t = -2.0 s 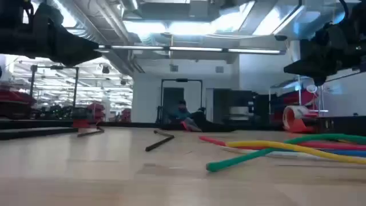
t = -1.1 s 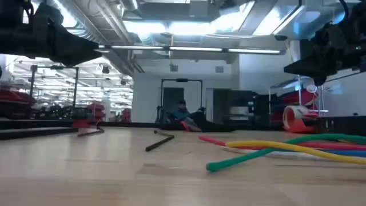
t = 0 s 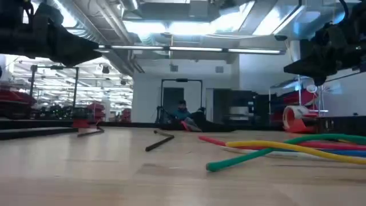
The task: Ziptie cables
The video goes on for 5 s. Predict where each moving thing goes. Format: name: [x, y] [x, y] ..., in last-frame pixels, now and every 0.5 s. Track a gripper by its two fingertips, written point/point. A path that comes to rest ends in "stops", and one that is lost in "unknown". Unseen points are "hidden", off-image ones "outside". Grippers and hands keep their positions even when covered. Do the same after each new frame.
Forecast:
left gripper: [102, 55]/[99, 45] [102, 55]/[99, 45] [100, 33]/[96, 12] [100, 31]/[96, 13] [98, 33]/[95, 13] [99, 38]/[96, 16] [103, 45]/[104, 25] [121, 69]/[131, 55] [136, 97]/[154, 86] [146, 122]/[165, 113] [153, 132]/[165, 127]
right gripper: [284, 70]/[284, 68] [281, 60]/[282, 57] [274, 61]/[275, 59] [241, 47]/[242, 45] [192, 62]/[191, 58] [181, 65]/[177, 60] [195, 62]/[190, 57] [204, 76]/[201, 71] [217, 92]/[214, 89] [222, 96]/[219, 93] [226, 99]/[223, 96]

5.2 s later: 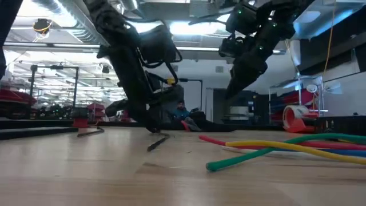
black zip tie: [161, 141] [128, 116] [119, 72] hidden hidden hidden hidden hidden hidden hidden hidden
black zip tie: [94, 132] [87, 132] stops
left gripper: [156, 132]/[162, 129] [168, 112]/[170, 110] [173, 49]/[175, 47] outside outside outside outside [174, 3]/[176, 1] outside outside outside
right gripper: [227, 100]/[225, 97] [225, 89]/[223, 87] [217, 56]/[216, 54] [191, 32]/[191, 30] [161, 12]/[162, 10] [152, 8]/[154, 6] [149, 14]/[151, 11] [145, 17]/[147, 15] [144, 13]/[146, 10] [145, 10]/[148, 7] [147, 6]/[149, 4]

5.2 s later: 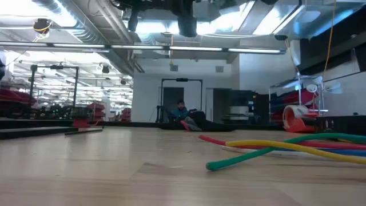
right gripper: [148, 5]/[150, 3] [143, 15]/[146, 13] [138, 18]/[141, 16] [132, 10]/[134, 7] outside outside outside outside outside outside outside

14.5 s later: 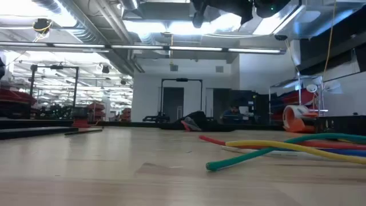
black zip tie: hidden hidden hidden hidden [162, 85] [160, 124] [159, 133] stops
black zip tie: [86, 132] [86, 132] [86, 132] [86, 132] [86, 132] [86, 132] [86, 132] [86, 132] [94, 121] [118, 82] hidden
left gripper: outside outside outside outside [159, 85]/[162, 82] [140, 75]/[146, 73] [107, 98]/[115, 98] [101, 123]/[110, 123] [116, 112]/[119, 112] [152, 45]/[155, 43] outside
right gripper: outside outside outside outside [200, 12]/[204, 1] [200, 14]/[203, 2] [197, 37]/[198, 29] [199, 48]/[198, 41] [203, 48]/[201, 40] [204, 30]/[203, 21] [177, 11]/[178, 3]

